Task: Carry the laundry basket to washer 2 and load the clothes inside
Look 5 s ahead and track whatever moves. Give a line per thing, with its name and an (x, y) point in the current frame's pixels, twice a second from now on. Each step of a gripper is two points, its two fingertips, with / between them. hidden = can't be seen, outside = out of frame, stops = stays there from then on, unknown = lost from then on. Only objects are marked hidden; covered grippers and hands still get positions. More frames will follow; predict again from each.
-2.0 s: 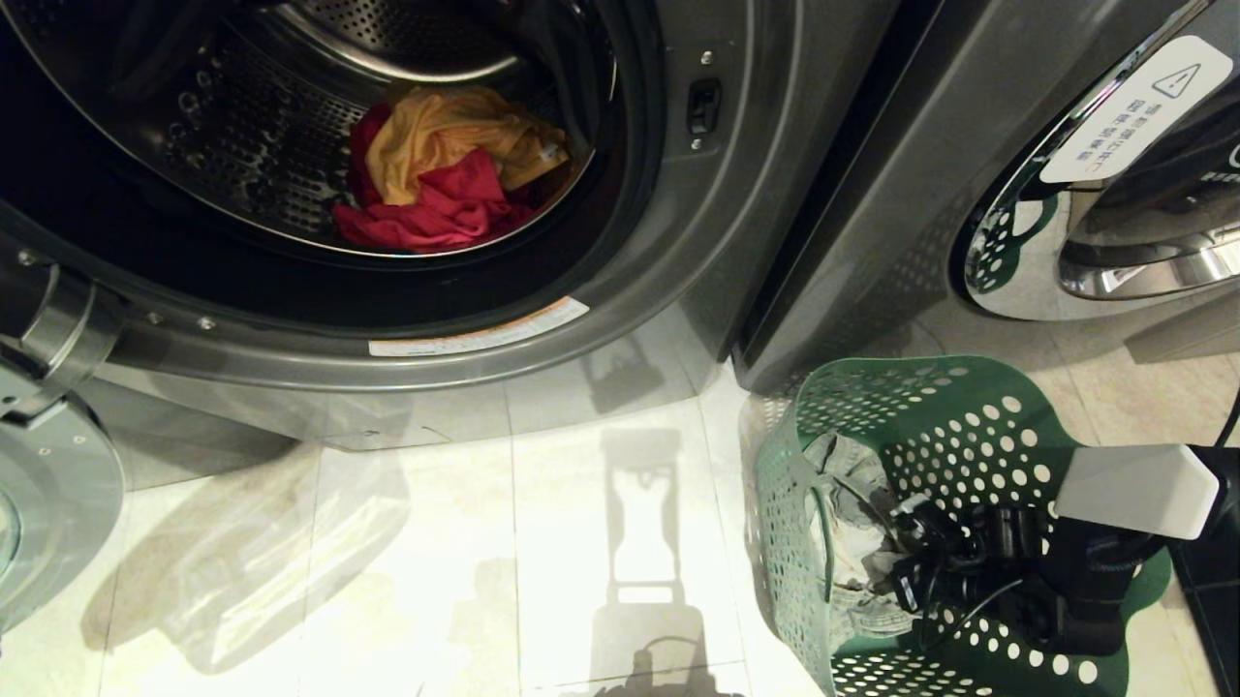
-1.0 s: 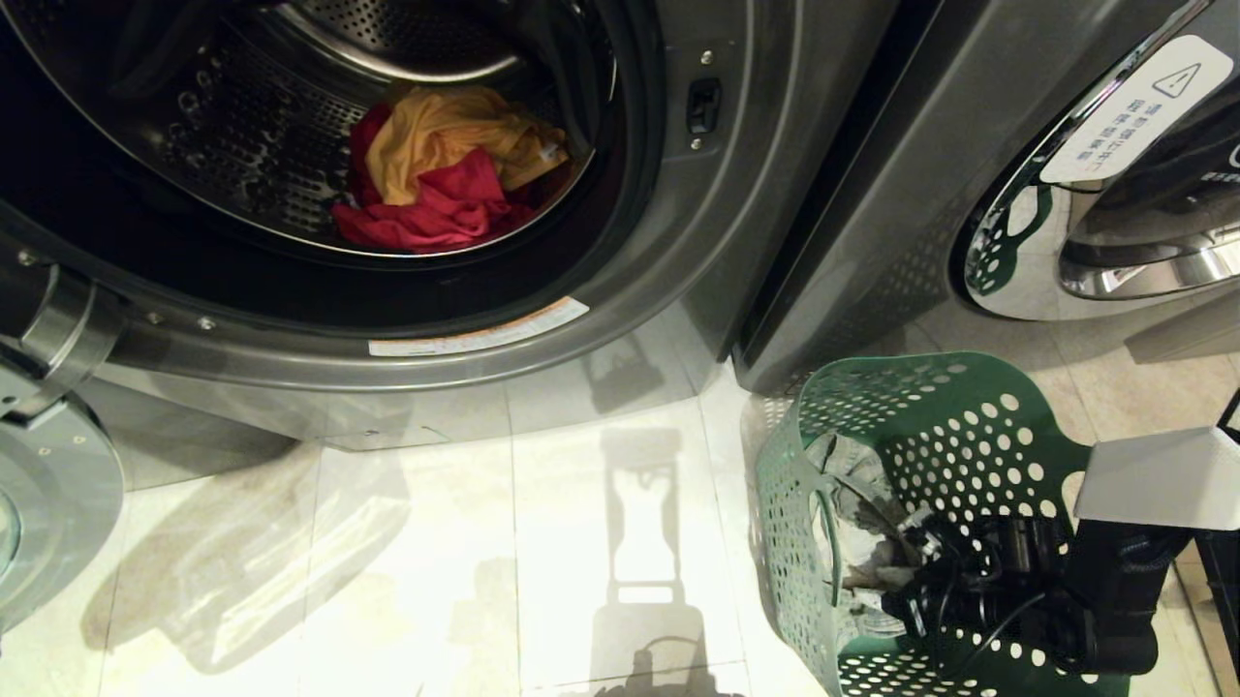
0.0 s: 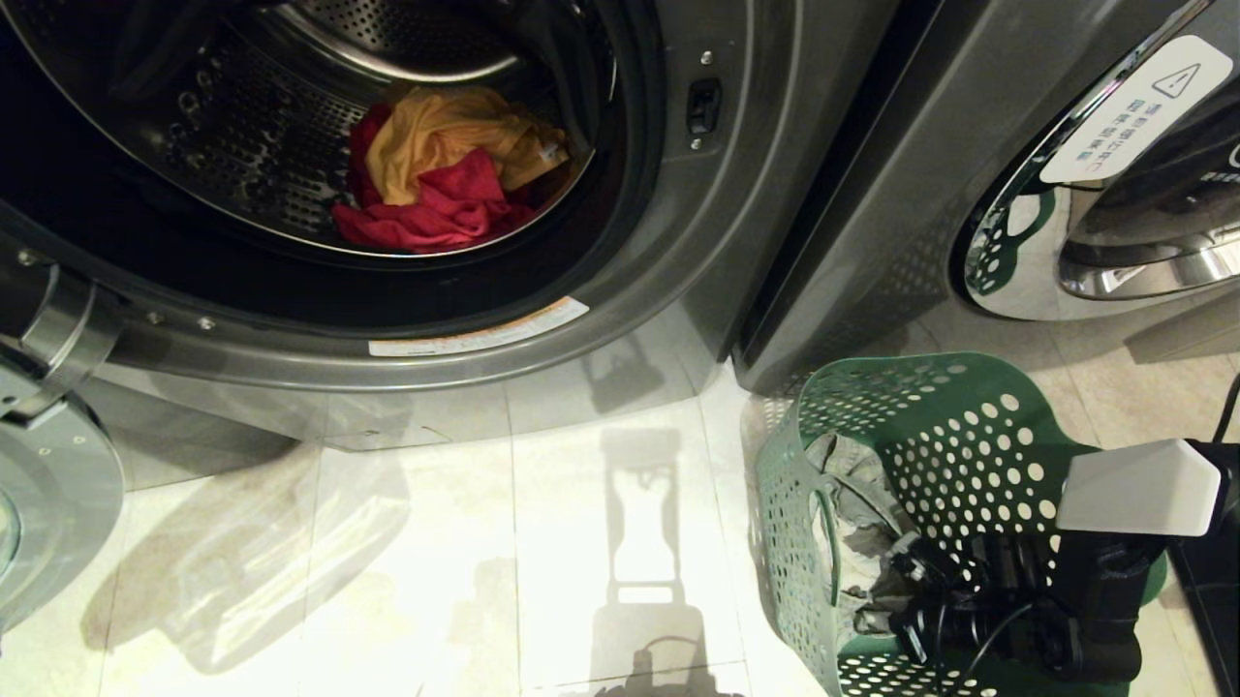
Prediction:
faded grey denim garment: (860, 536) (867, 536) (874, 536) (885, 536) (915, 533) (944, 530) (963, 524) (977, 514) (988, 507) (995, 504) (1007, 507)
round glass washer door: (46, 494) (46, 494) (46, 494) (46, 494) (46, 494) (46, 494) (49, 492) (55, 489) (66, 487) (80, 484) (97, 474)
robot's right gripper: (871, 618)/(882, 609) (883, 625)/(885, 623) (897, 587)/(899, 586) (921, 538)/(924, 537) (971, 523)/(975, 522) (1053, 505)/(1058, 504) (1096, 493)/(1101, 492) (1115, 475)/(1120, 474) (1143, 460)/(1148, 459) (1155, 441)/(1161, 440) (1150, 440)/(1156, 439)

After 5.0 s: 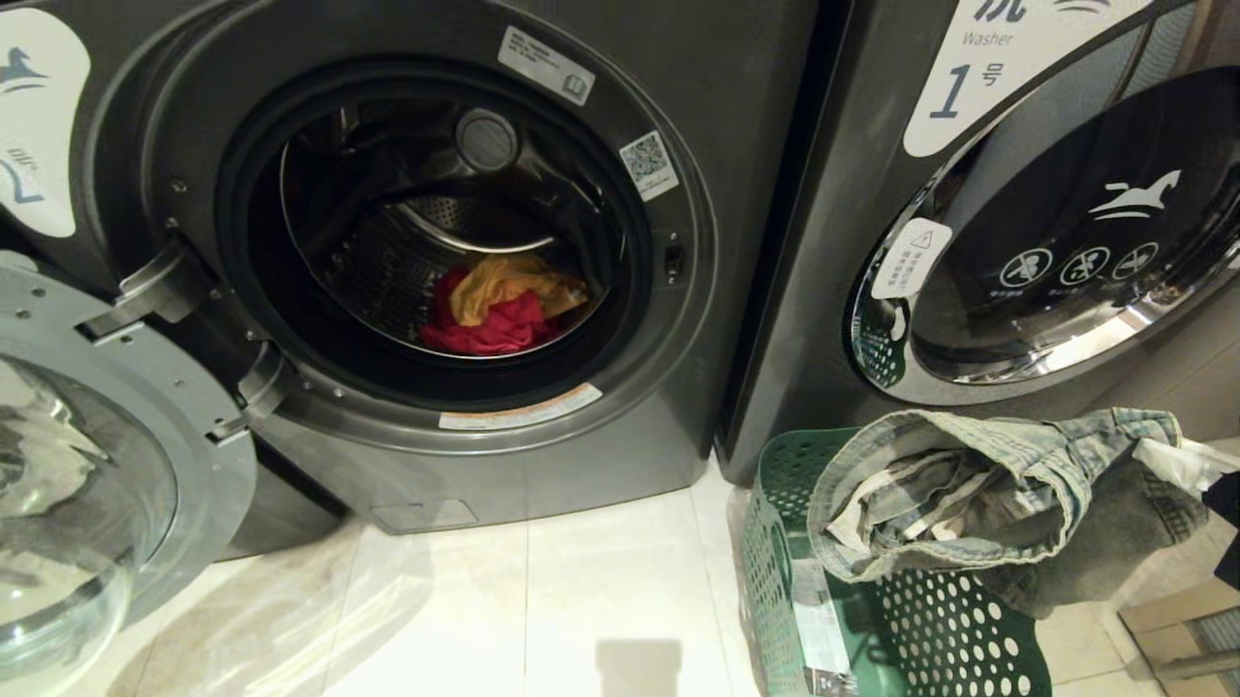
faded grey denim garment: (1007, 507) (1007, 527) (997, 523) (1001, 529) (1005, 530) (1009, 530) (1011, 532) (1008, 534) (1004, 535) stops
round glass washer door: (97, 474) (108, 469) (108, 469) (127, 462) (155, 459) (184, 457) (186, 457) (186, 457) (153, 503) (117, 551) (81, 600)
robot's right gripper: (1150, 440)/(1156, 439) (1138, 443)/(1143, 442) (1128, 448)/(1133, 447) (1123, 450)/(1128, 449) (1122, 450)/(1127, 449) (1120, 454)/(1126, 453) (1115, 453)/(1120, 451) stops

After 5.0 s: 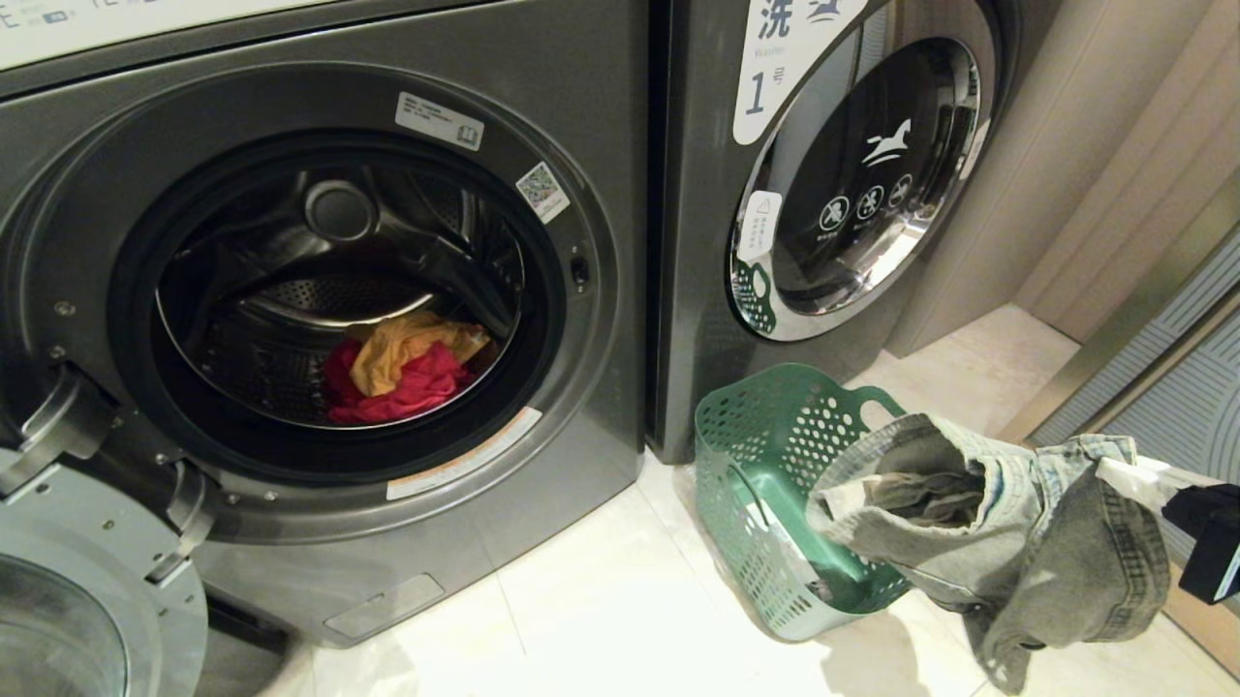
faded grey denim garment: (998, 536) (1009, 537) (1018, 539) (1025, 541) (1033, 543) (990, 524) (945, 492) (961, 481) (957, 439) (961, 397) (953, 381)
round glass washer door: (81, 600) (81, 600) (105, 576) (165, 515) (224, 455) (349, 384) (489, 348) stops
robot's right gripper: (1109, 460)/(1114, 458) (1109, 456)/(1114, 455) (1108, 460)/(1113, 459) (1106, 457)/(1111, 456) (1104, 454)/(1109, 453) (1091, 432)/(1096, 431) (1074, 433)/(1078, 432) (1035, 385)/(1040, 384) (1006, 290)/(1011, 289) (1007, 229)/(1012, 229) (1046, 187)/(1052, 186)

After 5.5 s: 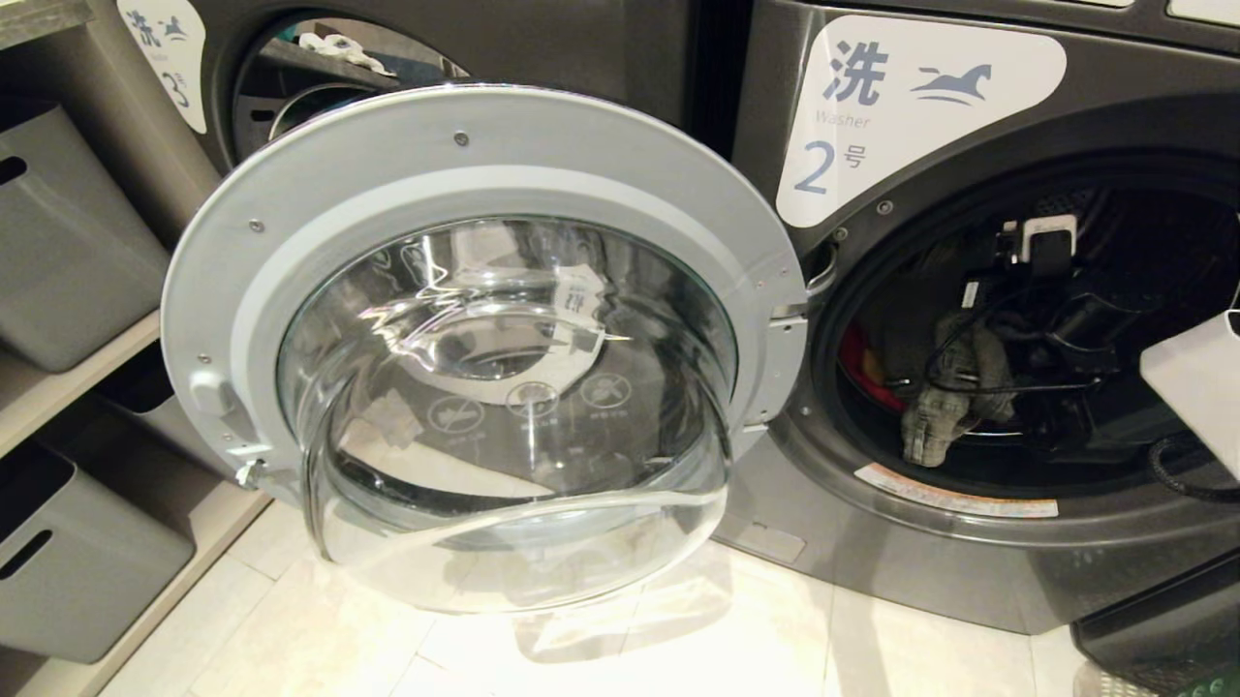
faded grey denim garment: (945, 364) (931, 355) (929, 352) (927, 350) (926, 348) (926, 348) (926, 348) (926, 348) (920, 355) (913, 365) (909, 372)
round glass washer door: (484, 348) (484, 348) (484, 348) (484, 348) (484, 348) (484, 348) (484, 348) (484, 348) (491, 354) (500, 364) (504, 372)
robot's right gripper: (1007, 239)/(1012, 238) (968, 263)/(1001, 260) (949, 295)/(1014, 297) (940, 349)/(1026, 352) (1021, 404)/(1046, 404) (1178, 505)/(1183, 504) outside outside stops

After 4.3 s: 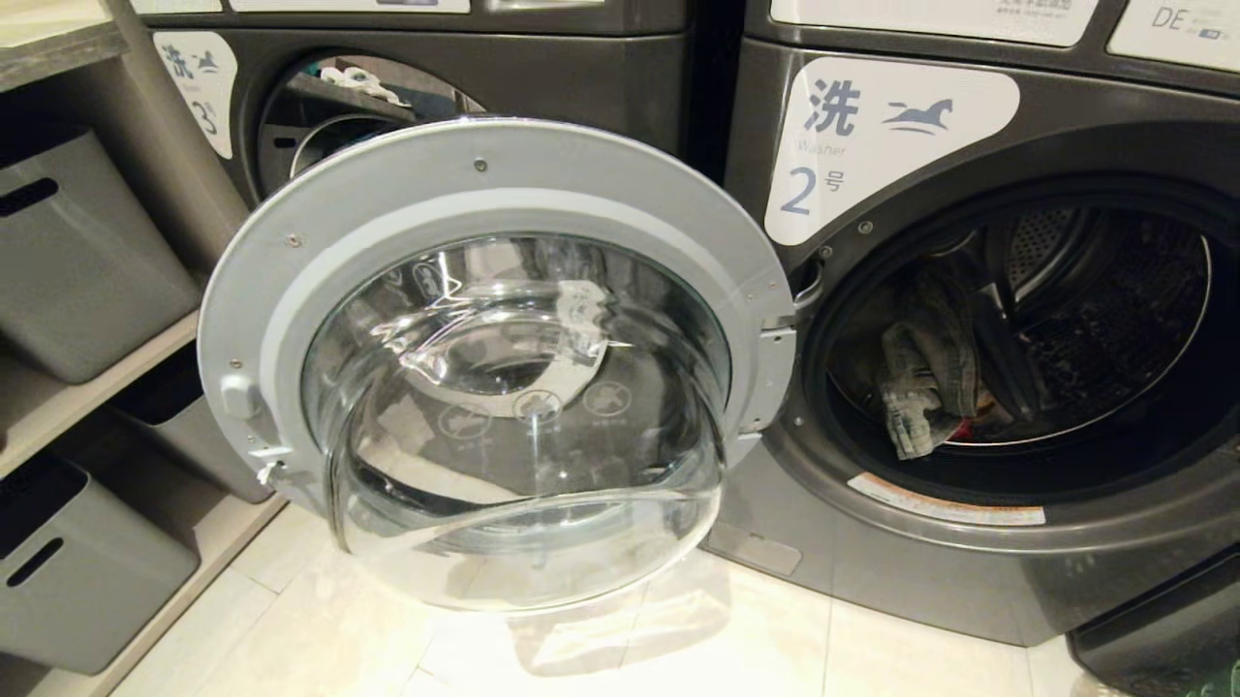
faded grey denim garment: (914, 362) (911, 369) (907, 375) (905, 379) (905, 379) (903, 377) (893, 365) (855, 346) (770, 334) (686, 322) (681, 315)
round glass washer door: (498, 360) (502, 368) (507, 376) (510, 381) (510, 381) (512, 377) (521, 355) (492, 340) (376, 366) (260, 391) (269, 374)

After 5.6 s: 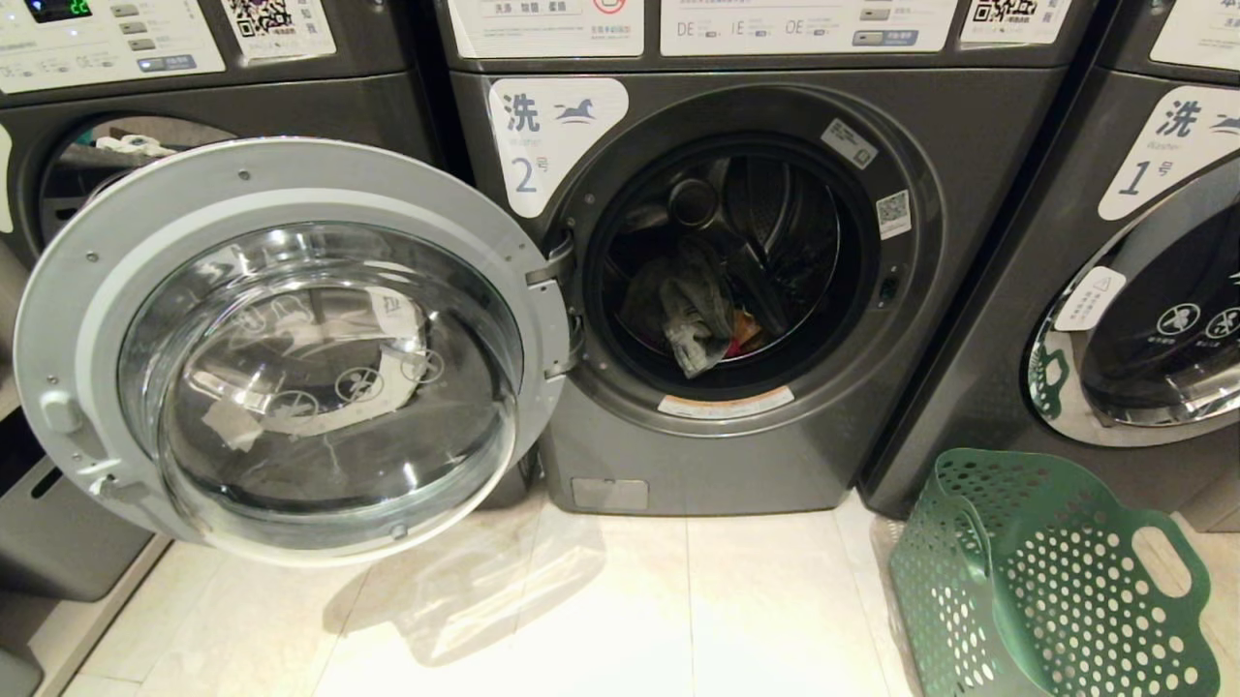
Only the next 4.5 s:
round glass washer door: (291, 348) (291, 348) (291, 348) (291, 348) (289, 354) (289, 383) (386, 428) (640, 408) (759, 337) (763, 288)
robot's left gripper: outside outside outside (75, 176)/(79, 176) (84, 214)/(88, 214) (145, 275)/(147, 273) (246, 329)/(248, 327) (398, 433)/(400, 432) (407, 365)/(410, 365) (140, 500)/(144, 499)

